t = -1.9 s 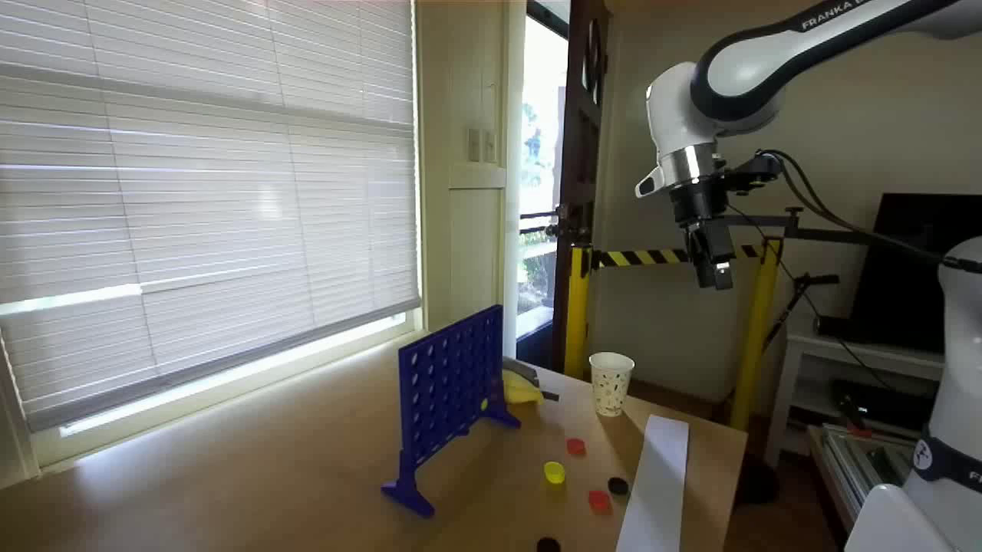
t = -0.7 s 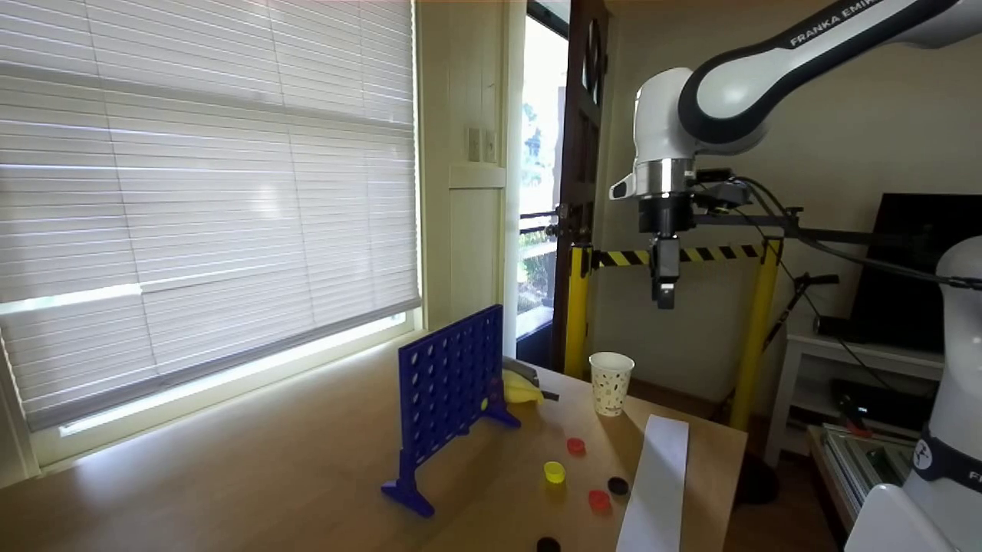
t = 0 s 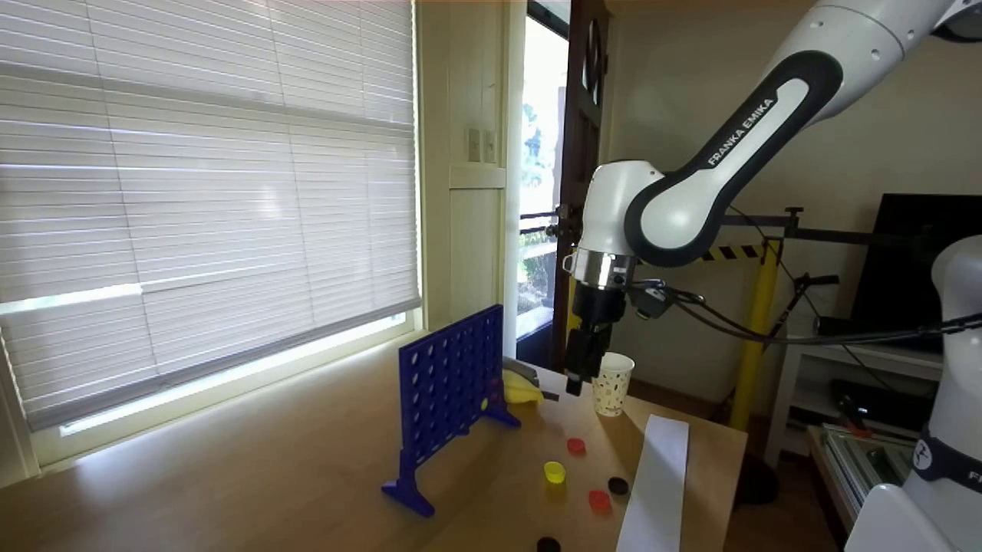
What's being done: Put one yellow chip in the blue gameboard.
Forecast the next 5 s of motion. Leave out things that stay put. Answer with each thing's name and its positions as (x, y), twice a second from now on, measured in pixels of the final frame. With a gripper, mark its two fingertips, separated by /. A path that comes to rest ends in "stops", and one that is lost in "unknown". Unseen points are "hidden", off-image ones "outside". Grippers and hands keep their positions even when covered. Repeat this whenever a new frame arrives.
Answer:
yellow chip: (554, 468) (554, 468) (554, 468) (554, 468) (554, 468) (554, 468) (554, 468) (554, 468) (556, 408) (558, 344) (560, 281)
gripper: (591, 374)/(573, 391) (588, 383)/(570, 400) (585, 406)/(564, 426) (582, 430)/(562, 452) (578, 444)/(560, 463) (572, 450)/(556, 469) (564, 457)/(552, 472) (558, 460)/(547, 473) (552, 453)/(544, 462) (569, 386)/(560, 392) (561, 280)/(552, 283)

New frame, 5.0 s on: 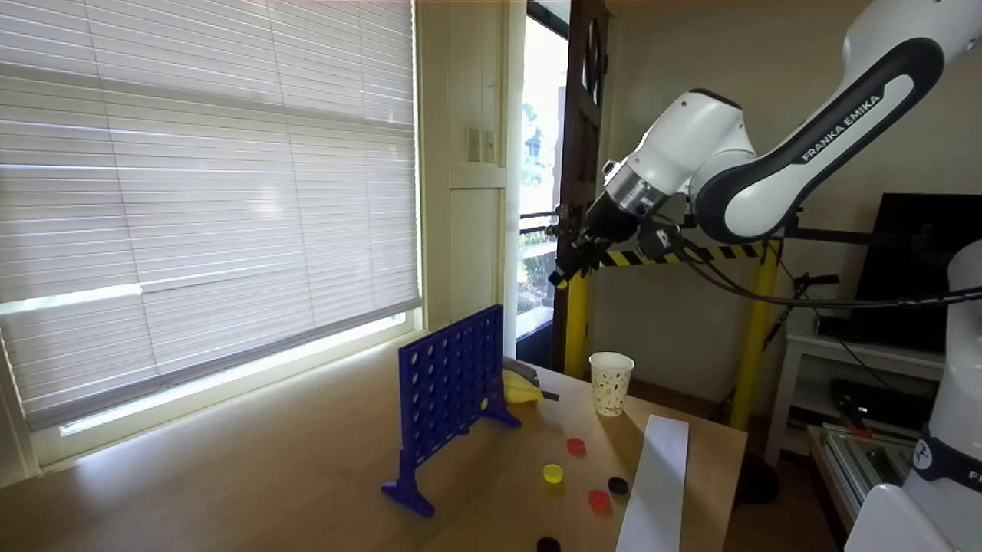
yellow chip: (560, 281) (543, 247) (534, 253) (527, 262) (521, 243) (513, 265) (506, 288) (506, 297) (501, 296) (497, 298) (494, 301)
gripper: (561, 280)/(552, 283) (544, 237)/(535, 238) (531, 259)/(523, 260) (528, 262)/(519, 263) (523, 238)/(515, 239) (514, 261)/(506, 264) (506, 288)/(498, 292) (507, 292)/(500, 297) (503, 290)/(496, 296) (500, 292)/(492, 298) (496, 295)/(489, 301)

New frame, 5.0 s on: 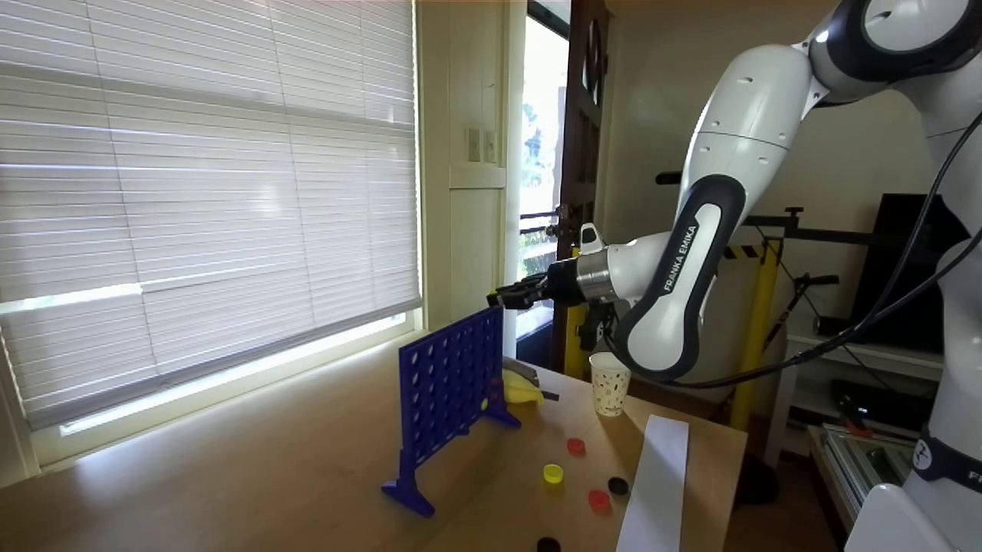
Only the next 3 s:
yellow chip: (494, 301) (493, 308) (493, 315) (495, 356) (496, 366) stops
gripper: (496, 295)/(489, 301) (493, 298)/(486, 304) (494, 299)/(486, 306) (502, 278)/(483, 291) (507, 265)/(491, 272) (538, 291)/(535, 293) (565, 340)/(563, 343)

